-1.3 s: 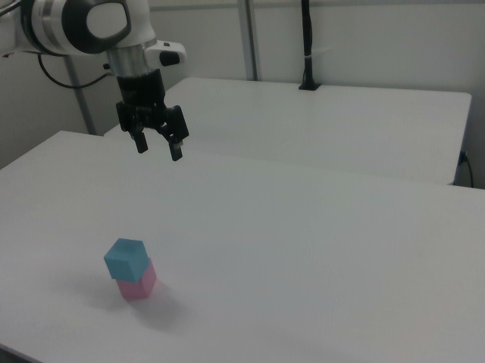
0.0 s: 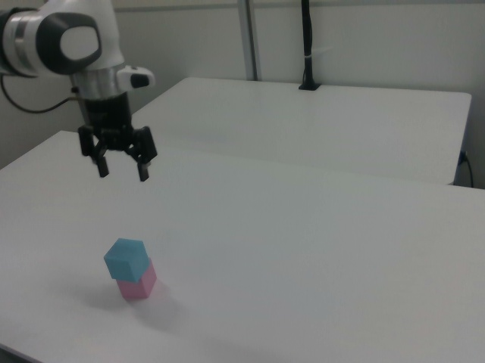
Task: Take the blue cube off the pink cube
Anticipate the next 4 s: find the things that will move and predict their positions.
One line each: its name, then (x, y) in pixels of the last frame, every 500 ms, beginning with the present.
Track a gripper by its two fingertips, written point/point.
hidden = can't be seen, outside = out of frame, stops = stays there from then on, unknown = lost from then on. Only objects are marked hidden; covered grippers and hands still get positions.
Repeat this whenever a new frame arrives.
blue cube: (127, 260) (127, 260) (125, 259) (109, 240) (93, 222) (85, 211) (88, 209) (91, 207) (92, 206)
gripper: (144, 180)/(108, 177) (130, 223)/(92, 221) (142, 250)/(106, 251) (141, 253)/(118, 253) (114, 217)/(93, 217) (98, 200)/(81, 198) (102, 206)/(87, 205) (102, 207)/(81, 206) (110, 168)/(84, 164)

